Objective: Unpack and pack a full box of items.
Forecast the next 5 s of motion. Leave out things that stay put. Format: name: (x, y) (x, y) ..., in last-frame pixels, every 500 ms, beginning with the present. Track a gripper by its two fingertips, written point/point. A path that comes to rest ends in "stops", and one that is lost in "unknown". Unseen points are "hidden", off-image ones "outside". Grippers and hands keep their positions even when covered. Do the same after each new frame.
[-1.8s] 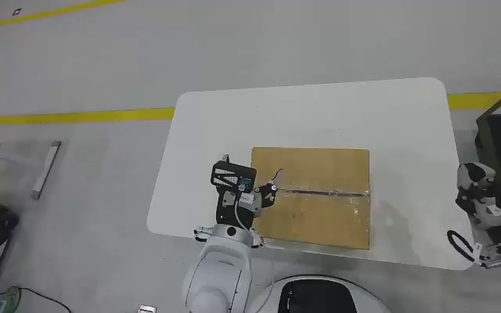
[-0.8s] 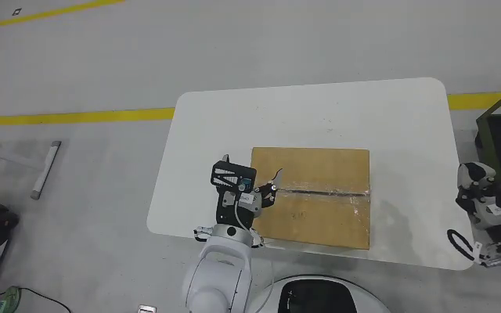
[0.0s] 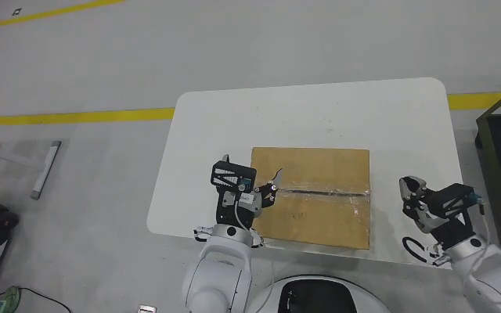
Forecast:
brown cardboard box: (309, 196) (309, 196) (309, 196) (295, 194) (290, 193) stops
clear packing tape strip: (311, 192) (311, 192) (310, 192) (296, 189) (291, 188) (291, 188) (291, 188) (291, 188) (291, 188) (284, 187) (256, 185)
robot's left gripper: (222, 158)/(285, 173) (222, 158)/(285, 173) (222, 158)/(285, 173) (229, 161)/(291, 180) (242, 165)/(302, 189) (277, 168)/(330, 199) (300, 172)/(336, 201) (300, 178)/(338, 215) (307, 177)/(329, 200) (317, 186)/(317, 186) (262, 160)/(262, 160)
robot's right gripper: (398, 179)/(399, 179) (388, 184)/(389, 183) (370, 200)/(371, 199) (352, 193)/(352, 192) (365, 188)/(366, 187) (391, 183)/(391, 183) (399, 184)/(400, 184) (400, 185)/(401, 185) (399, 186)/(399, 186) (396, 186)/(396, 186) (389, 183)/(390, 183)

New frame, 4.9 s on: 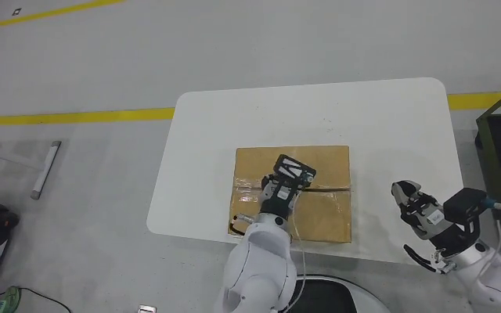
clear packing tape strip: (261, 185) (238, 183) (216, 182) (197, 180) (191, 179) (189, 179) (205, 179) (221, 179) (223, 178) (226, 177) (227, 177)
robot's left gripper: (286, 166)/(286, 166) (187, 162)/(187, 162) (158, 167)/(159, 167) (117, 185)/(162, 173) (88, 197)/(150, 176) (78, 195)/(142, 173) (81, 189)/(144, 166) (77, 183)/(142, 162) (154, 160)/(218, 164) (254, 164)/(311, 191) (259, 166)/(315, 193)
robot's right gripper: (391, 184)/(391, 184) (380, 183)/(380, 182) (380, 182)/(380, 181) (381, 186)/(381, 185) (376, 228)/(377, 227) (362, 255)/(362, 254) (348, 265)/(348, 264) (337, 238)/(337, 238) (356, 221)/(356, 221) (406, 194)/(406, 194) (404, 198)/(404, 198)

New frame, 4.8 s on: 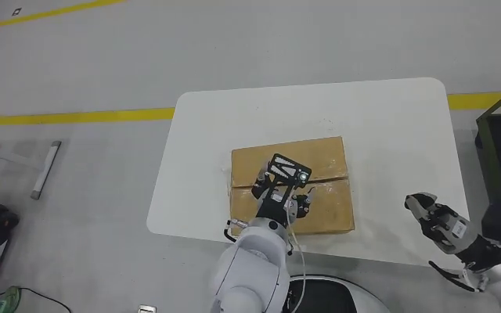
brown cardboard box: (290, 189) (290, 189) (290, 189) (293, 189) (298, 192) (300, 184) (300, 179) stops
robot's left gripper: (259, 164)/(316, 192) (256, 160)/(305, 188) (256, 155)/(295, 189) (273, 157)/(284, 168) (291, 155)/(293, 157) (262, 95)/(303, 129) (261, 88)/(297, 121) (257, 91)/(299, 122) (216, 126)/(275, 146) (194, 158)/(256, 170) (183, 163)/(245, 175)
robot's right gripper: (404, 197)/(404, 197) (404, 198)/(404, 198) (408, 198)/(408, 198) (406, 196)/(406, 196) (406, 196)/(407, 196) (410, 197)/(410, 197) (418, 199)/(418, 199) (416, 200)/(416, 200) (402, 202)/(402, 202) (384, 210)/(384, 210) (371, 198)/(374, 193)

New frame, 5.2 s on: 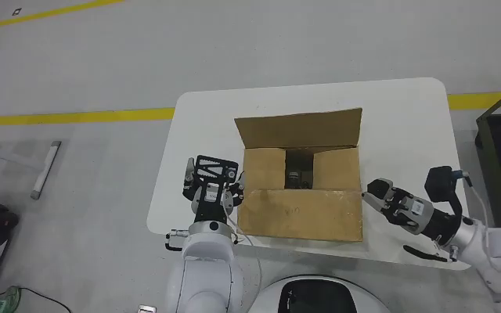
brown cardboard box: (300, 180) (300, 180) (300, 181) (300, 183) (299, 185) (299, 185) (299, 185) (299, 185) (297, 187) stops
robot's right gripper: (360, 198)/(368, 185) (353, 195)/(360, 185) (344, 203)/(351, 192) (352, 213)/(359, 197) (349, 225)/(353, 208) (349, 215)/(349, 215) (368, 190)/(371, 186) (349, 199)/(357, 185) (340, 212)/(347, 196) (344, 216)/(350, 197) (336, 222)/(343, 203)

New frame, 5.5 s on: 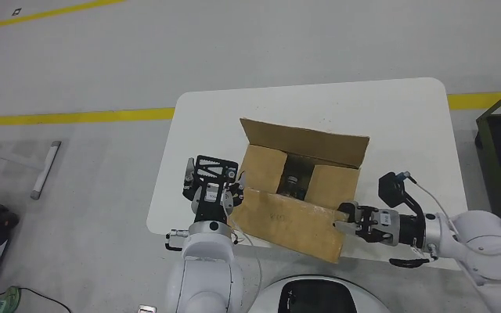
brown cardboard box: (296, 190) (296, 191) (297, 173) (297, 169) (297, 173) (297, 175) (299, 190) (299, 190) (299, 189) (303, 203) (306, 212)
robot's left gripper: (183, 163)/(245, 175) (183, 163)/(245, 175) (183, 163)/(245, 175) (187, 161)/(249, 174) (212, 161)/(265, 187) (216, 166)/(264, 198) (226, 169)/(271, 203) (230, 168)/(274, 204) (226, 165)/(270, 201) (216, 162)/(263, 195) (212, 163)/(261, 194)
robot's right gripper: (333, 229)/(338, 211) (334, 221)/(334, 221) (355, 178)/(355, 178) (361, 192)/(361, 192) (359, 202)/(359, 201) (365, 216)/(366, 193) (392, 166)/(392, 166) (380, 147)/(380, 146) (345, 178)/(345, 178) (351, 216)/(351, 216) (353, 230)/(353, 230)

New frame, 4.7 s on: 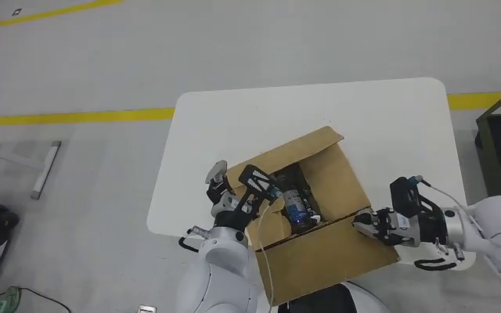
brown cardboard box: (306, 212) (306, 212) (306, 212) (299, 217) (294, 223) (294, 223) (294, 223) (292, 211) (303, 189) stops
robot's right gripper: (352, 226)/(352, 226) (354, 223)/(354, 223) (385, 183)/(386, 182) (352, 211)/(353, 211) (370, 189)/(370, 188) (340, 195)/(365, 150) (322, 160)/(333, 140) (331, 131)/(331, 130) (348, 114)/(348, 114) (348, 116)/(348, 115) (344, 115)/(362, 108)

